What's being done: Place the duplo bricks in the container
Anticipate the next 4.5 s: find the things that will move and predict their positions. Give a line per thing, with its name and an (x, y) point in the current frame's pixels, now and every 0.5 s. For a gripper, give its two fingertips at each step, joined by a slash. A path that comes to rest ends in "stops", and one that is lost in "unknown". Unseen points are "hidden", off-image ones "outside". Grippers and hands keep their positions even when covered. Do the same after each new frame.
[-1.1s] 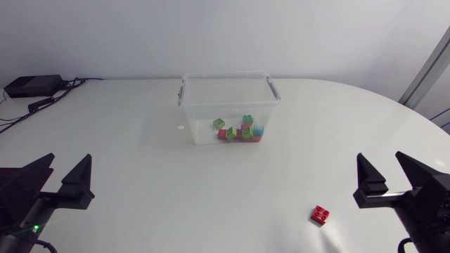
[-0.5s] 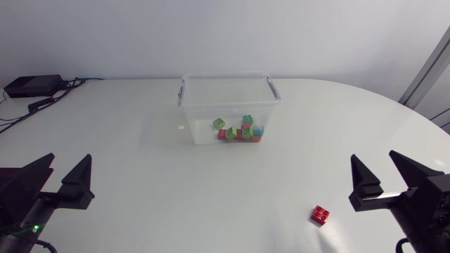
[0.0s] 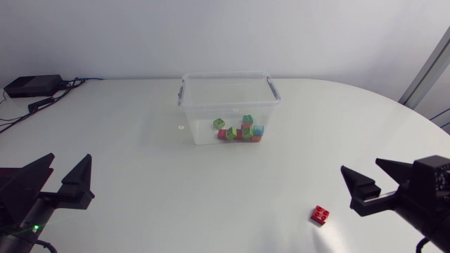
red duplo brick: (320, 215) (320, 215) (319, 215) (319, 205) (319, 181) (297, 124) hidden (254, 122) stops
red duplo brick: (222, 134) (222, 134) (222, 134) (222, 134) (222, 134) (222, 134) (222, 134) (203, 132) stops
lime green duplo brick: (231, 134) (231, 134) (231, 134) (231, 134) (231, 134) (231, 134) (231, 134) (219, 130) stops
robot's right gripper: (335, 172)/(371, 165) (319, 212)/(341, 194) (314, 225)/(331, 204) (312, 226)/(323, 212) (312, 204)/(318, 197) (288, 120)/(297, 116) (264, 84)/(273, 81) (272, 70)/(301, 63) (331, 99)/(370, 91) (348, 136)/(390, 129)

